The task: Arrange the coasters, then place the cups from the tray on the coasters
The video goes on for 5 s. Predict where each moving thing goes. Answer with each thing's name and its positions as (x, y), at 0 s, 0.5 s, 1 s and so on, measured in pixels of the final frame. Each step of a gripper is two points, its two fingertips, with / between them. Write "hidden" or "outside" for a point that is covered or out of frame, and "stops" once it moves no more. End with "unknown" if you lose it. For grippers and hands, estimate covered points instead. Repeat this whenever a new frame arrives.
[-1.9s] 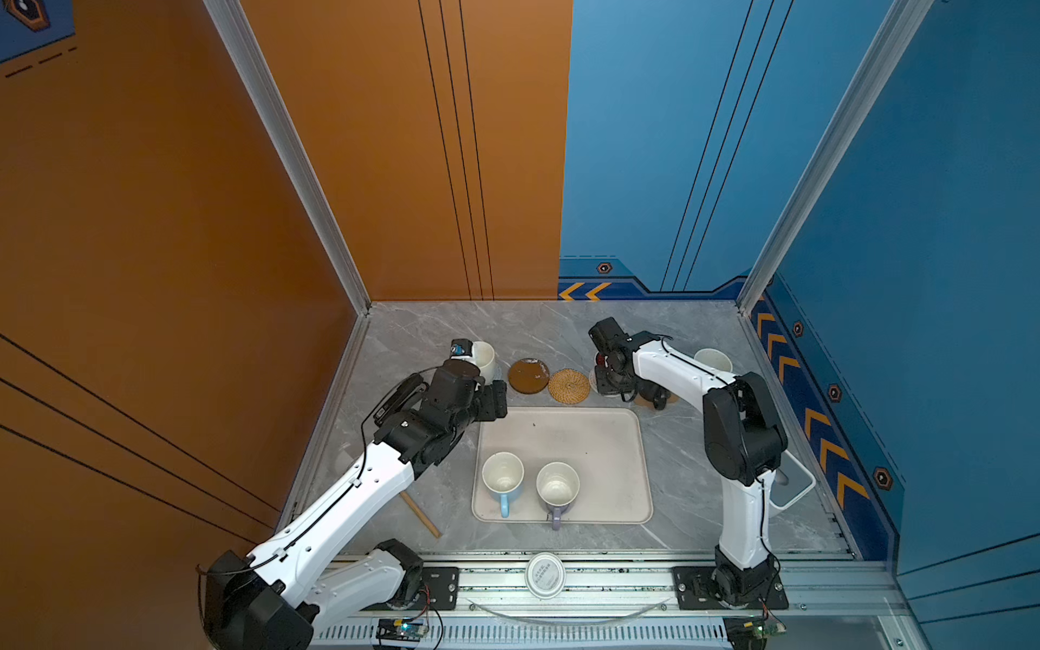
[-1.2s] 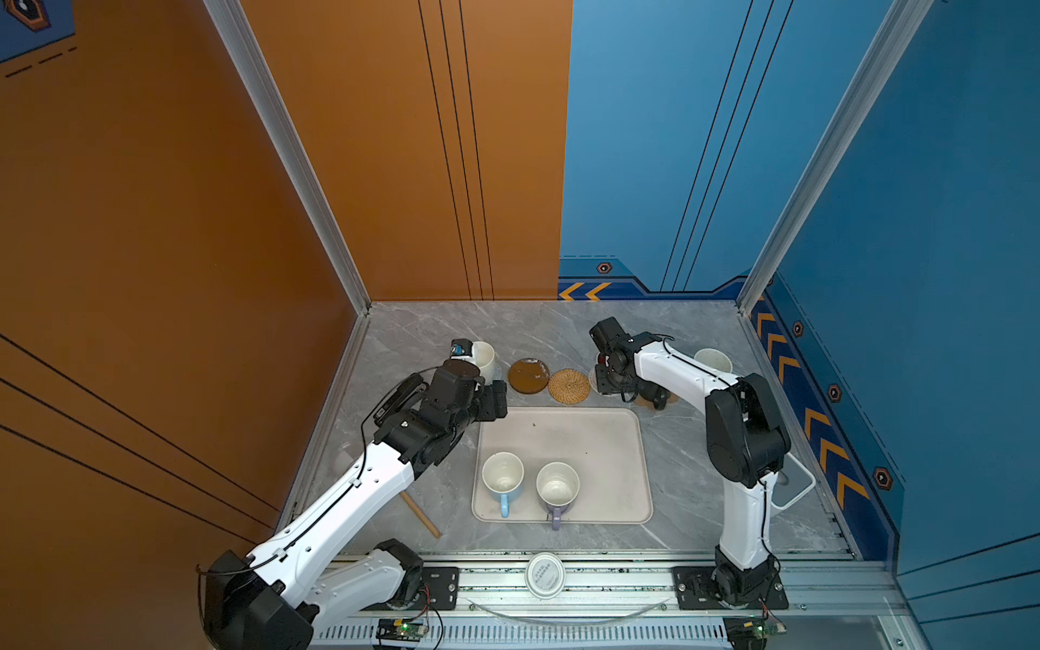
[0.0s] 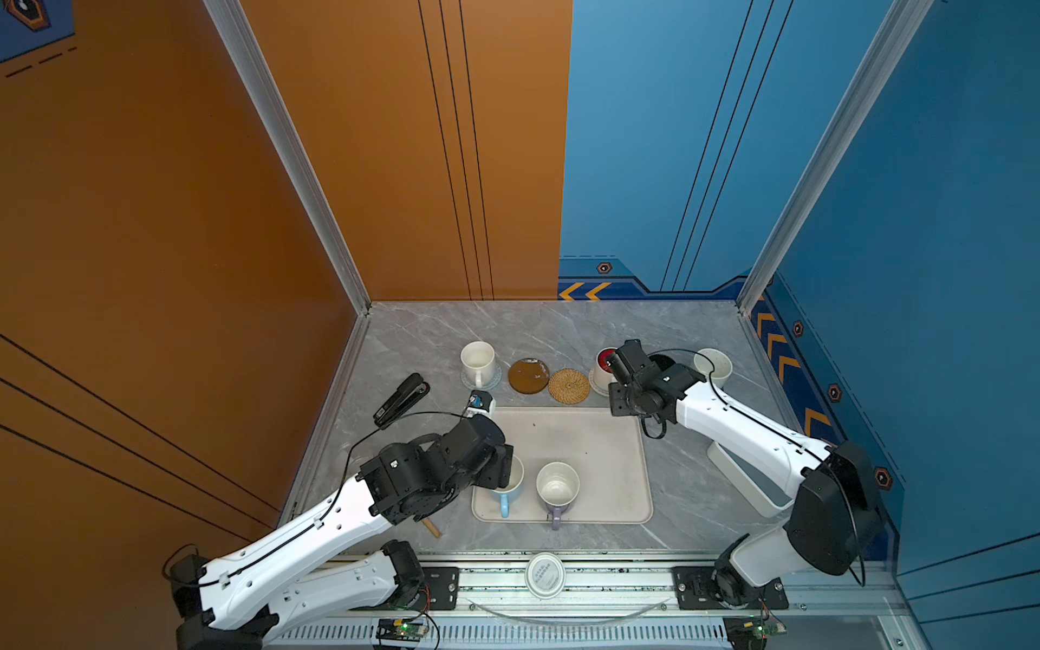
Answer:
robot's left gripper: (474, 446)/(511, 454) (479, 486)/(513, 492) (482, 500)/(511, 501) (481, 501)/(509, 501) (488, 500)/(512, 500) (497, 500)/(510, 500) (497, 502)/(507, 502) (499, 499)/(505, 498) (501, 475)/(507, 475) (496, 441)/(502, 441) (507, 401)/(513, 401)
robot's right gripper: (616, 399)/(643, 398) (619, 408)/(646, 407) (619, 414)/(646, 413) (620, 419)/(647, 419) stops

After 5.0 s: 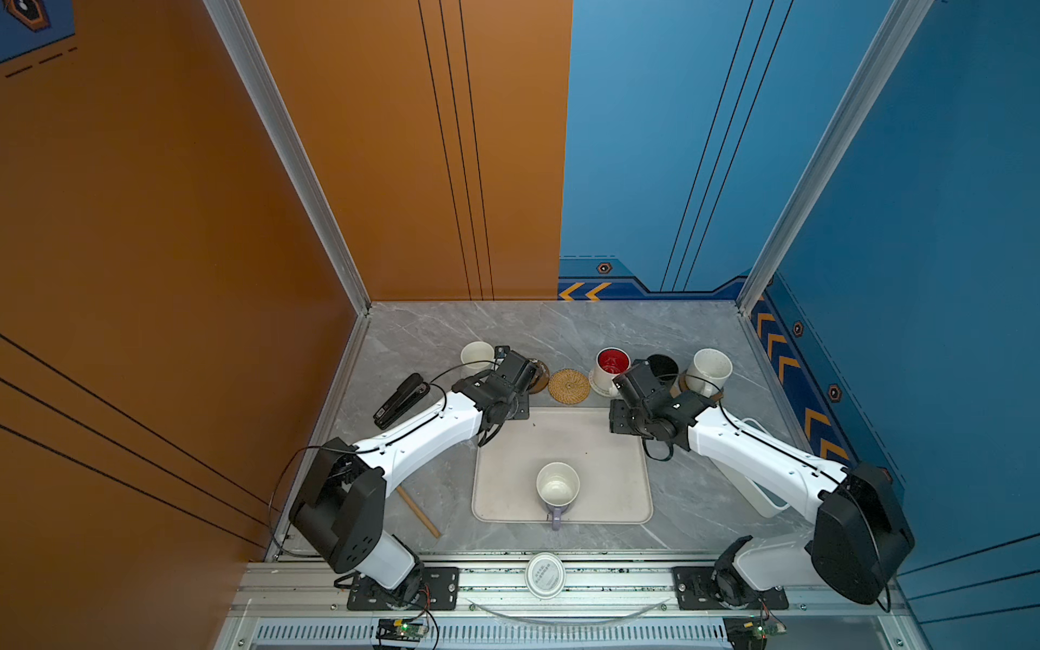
robot's left gripper: (507, 401)/(513, 401) (523, 383)/(528, 383) (528, 375)/(533, 376) (526, 376)/(531, 376) (526, 378)/(531, 378) (525, 373)/(534, 373) (522, 372)/(535, 373) (507, 367)/(525, 367) (492, 376)/(515, 375) (487, 379)/(512, 378) (484, 384)/(509, 384)
robot's right gripper: (612, 416)/(640, 418) (612, 416)/(639, 419) (613, 416)/(640, 418) (612, 416)/(640, 419) (613, 417)/(640, 420) (612, 420)/(639, 422) (609, 421)/(636, 422) (590, 434)/(620, 431) (570, 473)/(600, 468) (561, 495)/(590, 491) (556, 512)/(585, 507)

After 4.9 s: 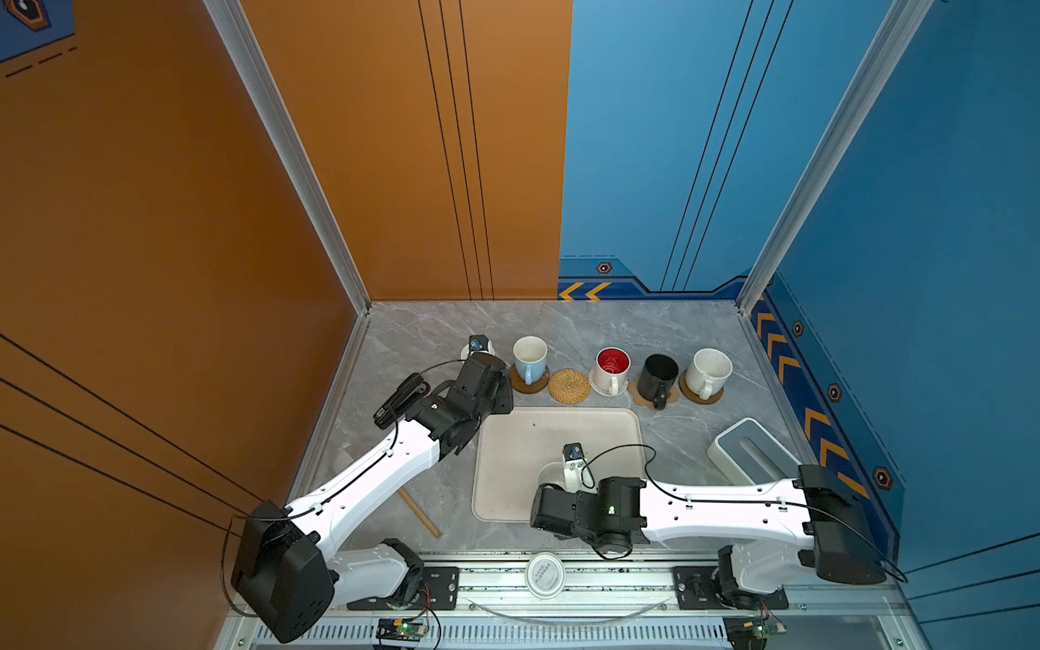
robot's right gripper: (557, 510)/(586, 505) (555, 521)/(582, 515) (559, 515)/(582, 512) (562, 515)/(578, 512) (564, 515)/(577, 512) (569, 511)/(573, 510) (573, 505)/(577, 504) (575, 484)/(579, 483) (576, 447)/(580, 446) (578, 420)/(582, 419) (581, 409)/(585, 408)

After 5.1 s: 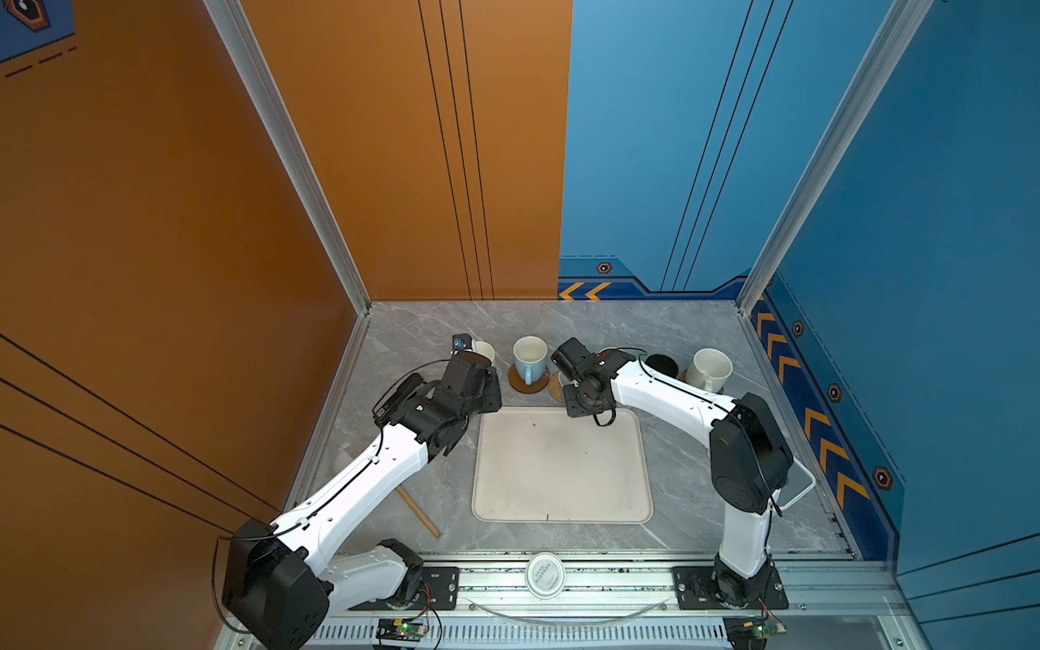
robot's left gripper: (469, 384)/(495, 382) (469, 385)/(495, 382) (469, 385)/(495, 382) (468, 386)/(495, 383) (468, 386)/(495, 383) (467, 387)/(494, 384) (460, 381)/(488, 379) (428, 399)/(471, 401) (391, 419)/(437, 412) (385, 422)/(428, 414) (391, 412)/(432, 405)
robot's right gripper: (581, 406)/(585, 406) (579, 394)/(582, 394) (576, 396)/(580, 395) (575, 395)/(579, 395) (573, 395)/(578, 395) (567, 394)/(582, 392) (577, 382)/(599, 380) (631, 392)/(677, 389) (693, 415)/(741, 424) (694, 413)/(739, 423) (691, 405)/(734, 414)

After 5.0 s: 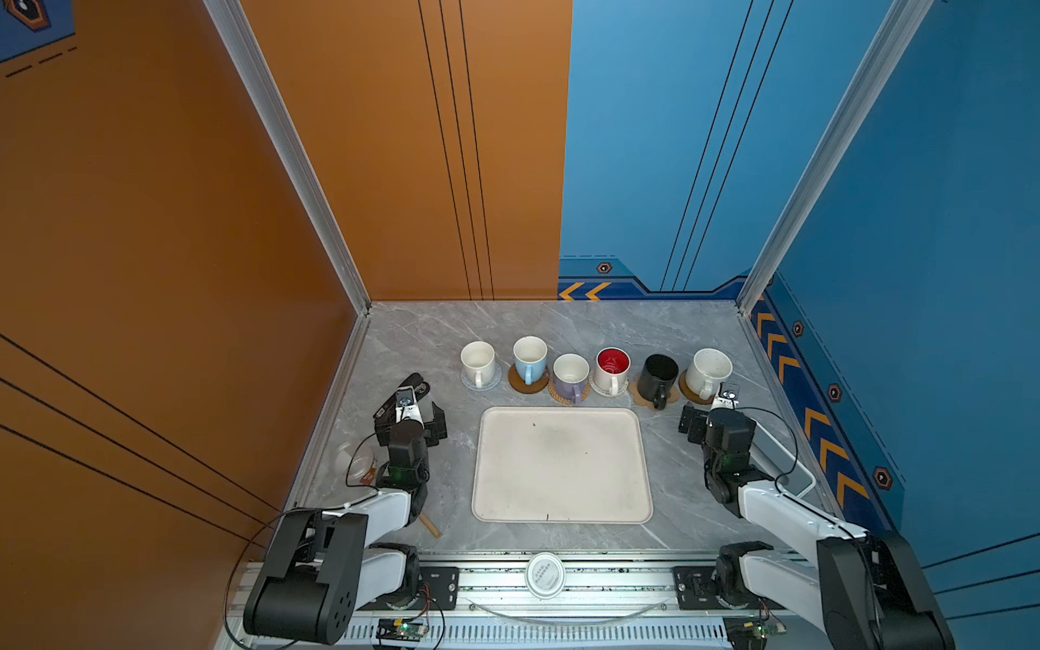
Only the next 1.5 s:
robot's left gripper: (391, 412)/(432, 405) (400, 405)/(439, 400) (398, 399)/(438, 394) (400, 391)/(440, 386)
robot's right gripper: (691, 405)/(734, 414) (690, 396)/(732, 404) (681, 396)/(722, 403) (682, 387)/(722, 394)

